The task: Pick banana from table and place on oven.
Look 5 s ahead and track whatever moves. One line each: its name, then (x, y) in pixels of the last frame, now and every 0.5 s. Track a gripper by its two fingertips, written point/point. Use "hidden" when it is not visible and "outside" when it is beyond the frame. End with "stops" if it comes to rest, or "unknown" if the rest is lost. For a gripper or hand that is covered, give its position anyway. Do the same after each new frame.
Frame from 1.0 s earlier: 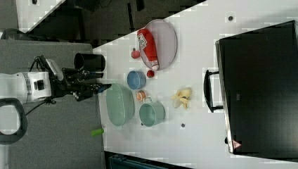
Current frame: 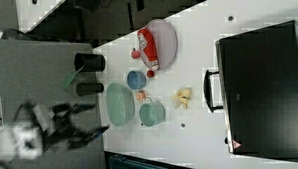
peeled plush banana: (182, 98) (182, 98) (182, 98) (182, 98) (182, 98) (170, 97) (147, 93) (174, 94) (206, 95) (238, 96) (243, 97)
black robot gripper: (95, 106)/(109, 127) (124, 99)/(137, 117) (153, 92)/(164, 108) (171, 90)/(180, 102) (175, 95)/(181, 102) (165, 95)/(169, 100) (142, 91)/(146, 98) (169, 91)/(174, 100) (199, 92)/(205, 102) (230, 92)/(237, 104) (227, 86)/(242, 107)

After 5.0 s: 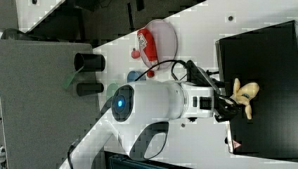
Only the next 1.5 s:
black robot gripper: (227, 85)/(243, 107) (191, 85)/(209, 105) (140, 88)/(155, 105) (90, 91)/(102, 105)

